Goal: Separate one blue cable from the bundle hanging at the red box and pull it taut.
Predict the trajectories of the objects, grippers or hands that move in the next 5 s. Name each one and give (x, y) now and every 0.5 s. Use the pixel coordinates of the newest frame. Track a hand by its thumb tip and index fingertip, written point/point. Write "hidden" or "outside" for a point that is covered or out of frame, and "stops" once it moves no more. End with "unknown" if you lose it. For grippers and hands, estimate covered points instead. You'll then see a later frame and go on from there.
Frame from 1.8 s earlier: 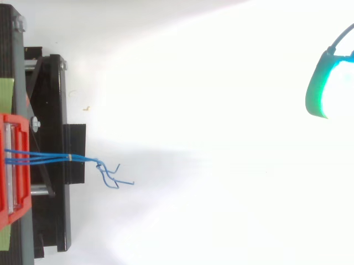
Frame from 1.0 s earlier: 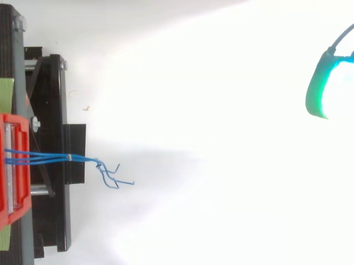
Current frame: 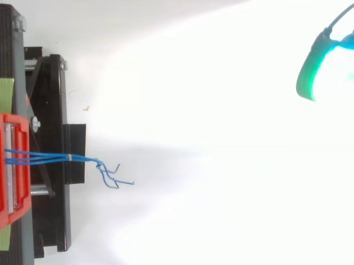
robot hand: (353, 167)/(322, 107) (353, 113)/(288, 53) (301, 147)/(209, 110) (262, 146)/(184, 106) (226, 149)/(161, 104) (201, 162)/(144, 111) (183, 166)/(128, 115) (180, 168)/(126, 114) (179, 158)/(127, 104) (177, 155)/(125, 105) (143, 174)/(97, 134)

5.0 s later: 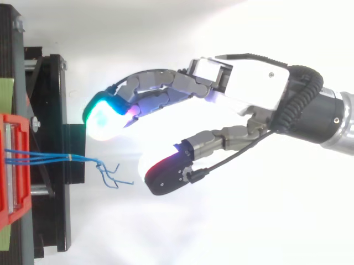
blue cable: (69, 155) (69, 155) (69, 155) (69, 156) (69, 156) (70, 156) (75, 160) (77, 160) (78, 159) (82, 155) (84, 160)
blue cable: (72, 158) (72, 158) (72, 158) (72, 158) (72, 158) (74, 158) (78, 162) (80, 163) (82, 162) (86, 156) (89, 161)
blue cable: (71, 160) (71, 160) (71, 160) (71, 160) (71, 160) (72, 161) (76, 164) (78, 165) (79, 164) (83, 160) (85, 166)
robot hand: (143, 174)/(97, 134) (125, 188)/(80, 155) (114, 191)/(69, 167) (109, 187)/(64, 169) (101, 189)/(61, 176) (95, 182)/(63, 179) (90, 185)/(72, 187) (91, 187)/(75, 189) (89, 182)/(77, 187) (85, 179)/(73, 180) (86, 192)/(73, 186)

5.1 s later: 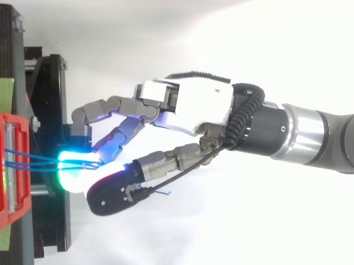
blue cable: (84, 161) (83, 163) (83, 164) (84, 170) (85, 170) (85, 170) (86, 170) (86, 170) (88, 162) (92, 157) (93, 157)
blue cable: (89, 163) (88, 164) (88, 165) (89, 167) (89, 166) (89, 165) (90, 166) (90, 166) (93, 157) (100, 154) (101, 154)
blue cable: (85, 168) (84, 170) (84, 171) (85, 175) (85, 175) (86, 175) (86, 176) (86, 176) (89, 167) (94, 162) (95, 161)
robot hand: (87, 195)/(74, 188) (86, 192)/(76, 189) (88, 179)/(78, 191) (85, 182)/(80, 192) (93, 196)/(82, 192) (93, 196)/(83, 192) (91, 192)/(83, 192) (89, 191)/(84, 192) (84, 181)/(78, 184) (83, 178)/(79, 180) (84, 177)/(82, 181)

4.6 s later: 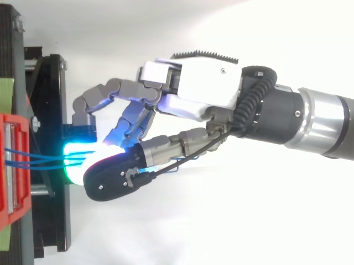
blue cable: (93, 157) (93, 157) (93, 157) (93, 157) (93, 157) (93, 156) (93, 157) (93, 155) (93, 156) (93, 161) (93, 166)
blue cable: (95, 161) (95, 161) (95, 161) (95, 161) (95, 162) (95, 162) (94, 164) (94, 162) (94, 164) (94, 168) (94, 172)
robot hand: (83, 178)/(80, 180) (84, 177)/(83, 181) (84, 177)/(86, 181) (85, 177)/(88, 182) (93, 192)/(89, 183) (90, 182)/(92, 184) (88, 175)/(93, 185) (84, 165)/(95, 181) (83, 169)/(96, 180) (86, 177)/(95, 181) (89, 185)/(94, 182)

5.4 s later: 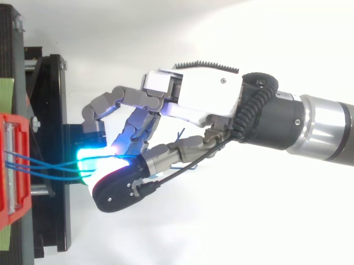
blue cable: (93, 171) (93, 167) (93, 162) (93, 162) (93, 167) (92, 159) (92, 158) (91, 153) (89, 144) stops
blue cable: (101, 157) (100, 157) (100, 155) (100, 154) (99, 155) (99, 153) (99, 151) (99, 145) (102, 138) (103, 143) (102, 144)
blue cable: (94, 174) (94, 172) (94, 167) (94, 167) (94, 173) (93, 168) (93, 167) (93, 168) (94, 172) (92, 165) (92, 167)
robot hand: (92, 191)/(94, 183) (93, 194)/(94, 183) (92, 188)/(94, 184) (87, 179)/(91, 183) (92, 189)/(91, 181) (87, 172)/(92, 180) (86, 173)/(93, 179) (91, 173)/(96, 171) (107, 176)/(103, 160) (118, 187)/(106, 159) (114, 182)/(106, 159)

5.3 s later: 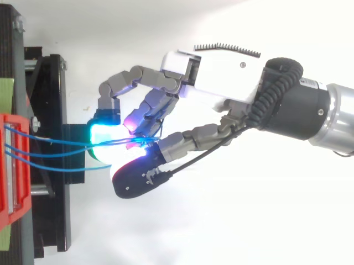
blue cable: (87, 145) (85, 149) (83, 148) (76, 160) (68, 171) (64, 178) (63, 178) (63, 177) (63, 175) stops
blue cable: (102, 144) (100, 145) (101, 146) (101, 150) (100, 154) (100, 156) (101, 155) (101, 154) stops
blue cable: (92, 169) (90, 167) (91, 169) (91, 169) (92, 170) (92, 170) (92, 170) (92, 169) (92, 169) (82, 171) (67, 176)
robot hand: (112, 179)/(107, 160) (115, 185)/(105, 159) (100, 150)/(106, 158) (100, 154)/(107, 158) (101, 158)/(107, 158) (102, 162)/(108, 158) stops

